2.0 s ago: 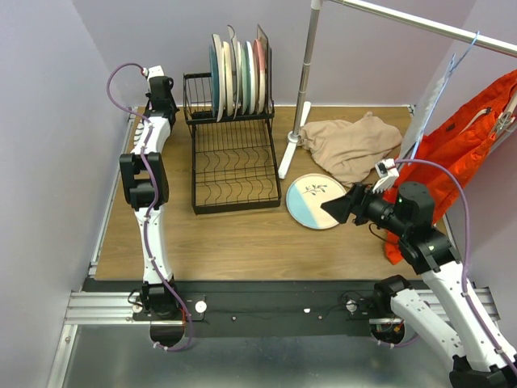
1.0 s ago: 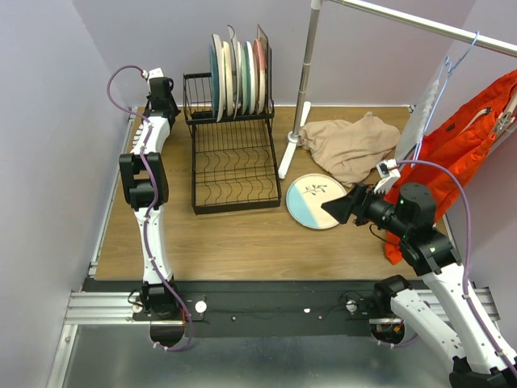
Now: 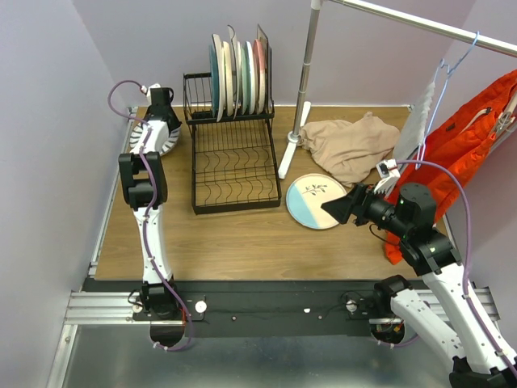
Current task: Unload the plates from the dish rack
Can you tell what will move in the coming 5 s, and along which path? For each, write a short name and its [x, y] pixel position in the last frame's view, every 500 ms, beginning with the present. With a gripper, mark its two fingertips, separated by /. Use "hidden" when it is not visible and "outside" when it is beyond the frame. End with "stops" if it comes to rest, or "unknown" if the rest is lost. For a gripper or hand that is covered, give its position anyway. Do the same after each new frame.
robot's left gripper: [169, 127]/[172, 125] [168, 128]/[171, 126] [164, 135]/[167, 133] [161, 122]/[165, 120] [144, 66]/[159, 63] [197, 78]/[208, 81] [213, 76]/[222, 78] [217, 80]/[222, 81] [217, 78]/[220, 79] [215, 70]/[218, 71] [212, 67]/[215, 67]
robot's right gripper: [323, 204]/[339, 202] [324, 204]/[340, 202] [324, 204]/[340, 202] [326, 203]/[342, 200] [332, 201]/[349, 197] [336, 202]/[353, 198] [338, 200]/[356, 197] [338, 200]/[356, 197] [339, 199]/[356, 196] [341, 198]/[358, 195] [344, 199]/[361, 195]

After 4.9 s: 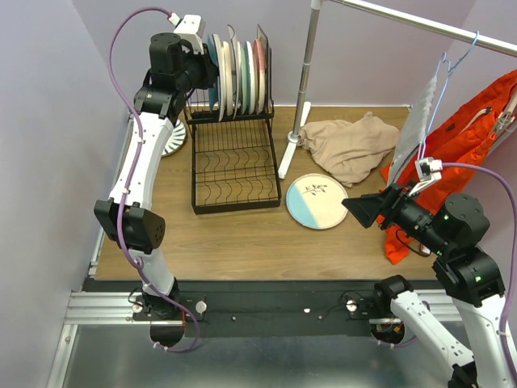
teal scalloped plate: [212, 73] [204, 74] [187, 82] [172, 116] [217, 163] [255, 197] [273, 210] [289, 214] stops
robot's left gripper: [213, 68]/[216, 68] [208, 62]/[211, 62] [194, 65]/[197, 66] [169, 102]/[172, 102] [227, 163]/[229, 164] [278, 209]/[280, 211] [294, 217]/[295, 218] [313, 223]/[314, 224] [312, 228]/[313, 230] [303, 217]/[318, 233] [293, 212]/[312, 234]
robot's right gripper: [344, 199]/[361, 195] [344, 199]/[361, 195] [341, 199]/[358, 195] [337, 203]/[351, 202] [327, 198]/[341, 205] [318, 184]/[332, 194] [310, 179]/[321, 188] [306, 198]/[316, 205] [311, 212]/[311, 212] stops

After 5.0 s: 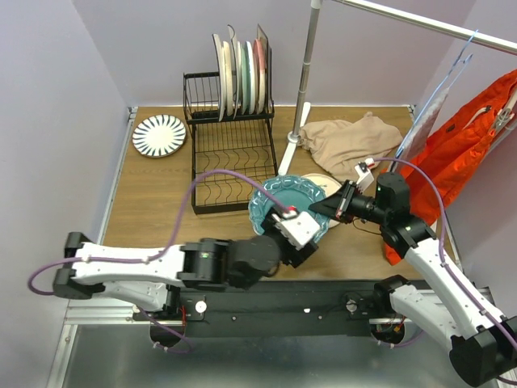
teal scalloped plate: [288, 212] [287, 222] [279, 237] [273, 251] [268, 258] [263, 256] [257, 249] [255, 247] stops
robot's left gripper: [294, 214]/[313, 235] [268, 175]/[288, 191] [225, 140]/[248, 146] [196, 144]/[218, 146] [189, 144]/[212, 147] [190, 146]/[212, 149] [190, 146]/[212, 149] [190, 146]/[212, 149] [189, 146]/[212, 149] [189, 146]/[211, 148] [198, 80]/[218, 83]
robot's right gripper: [311, 208]/[311, 208] [307, 218]/[307, 218] [300, 230]/[300, 231] [296, 252]/[297, 252] [286, 250]/[286, 250] [281, 248]/[282, 248] [273, 239]/[275, 239] [268, 235]/[276, 237] [269, 227]/[283, 230] [278, 225]/[293, 227] [283, 211]/[297, 208]

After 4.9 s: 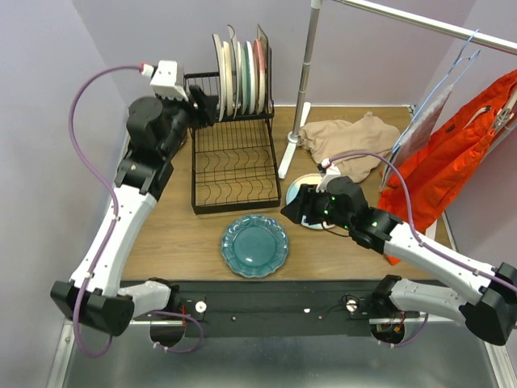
white square plate: [221, 78] [221, 78] [221, 78] [220, 78] [220, 77] [219, 77] [218, 77] [217, 76] [215, 72] [210, 68] [206, 63]
robot's left gripper: [197, 93]/[216, 95] [213, 72]/[226, 74] [220, 79]/[228, 80] [217, 78]/[223, 78] [214, 76]/[220, 76] [216, 75]/[222, 76] [219, 76]/[221, 76] [217, 76]/[220, 76] [215, 70]/[218, 70] [215, 70]/[218, 70] [212, 67]/[215, 67]
robot's right gripper: [282, 210]/[297, 209] [283, 214]/[298, 210] [288, 212]/[301, 207] [290, 214]/[303, 210] [291, 216]/[305, 211] [293, 216]/[306, 211] stops

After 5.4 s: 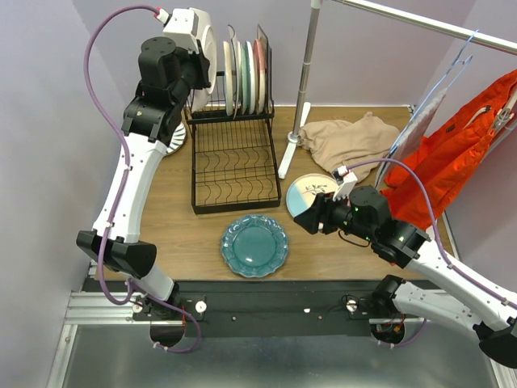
white square plate: [202, 60] [160, 99] [138, 139] [142, 172] [142, 185] [145, 188] [148, 189] [150, 190] [152, 189] stops
robot's left gripper: [203, 59]/[206, 59] [166, 72]/[169, 72] [142, 139]/[144, 139] [146, 175]/[149, 175] [149, 186]/[152, 186] [153, 188]/[155, 188] [159, 190]/[161, 191] [163, 190]/[167, 191] [167, 186]/[172, 188] [169, 187]/[177, 189] [166, 179]/[182, 183]

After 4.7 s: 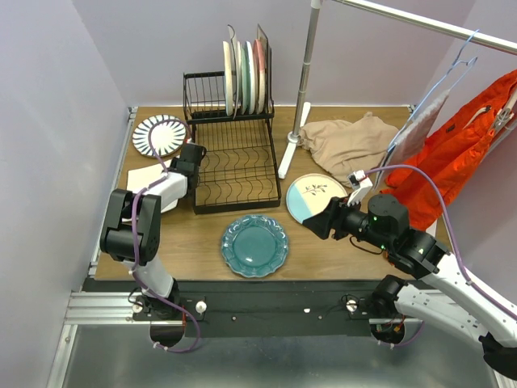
robot's left gripper: [169, 185]/[177, 187] [164, 178]/[184, 182] [168, 181]/[185, 184] [167, 185]/[185, 188] [165, 184]/[185, 187] [168, 179]/[189, 178] [156, 105]/[178, 103] [194, 72]/[209, 77] [215, 72]/[227, 77] [229, 75]/[239, 80] [227, 73]/[241, 80]
robot's right gripper: [304, 221]/[317, 217] [304, 222]/[317, 218] [304, 222]/[317, 219] [304, 223]/[317, 219] [304, 222]/[318, 218] [303, 221]/[317, 218] [303, 220]/[316, 216] [302, 216]/[316, 212] [301, 212]/[316, 210] [301, 208]/[316, 206] [301, 207]/[316, 205]

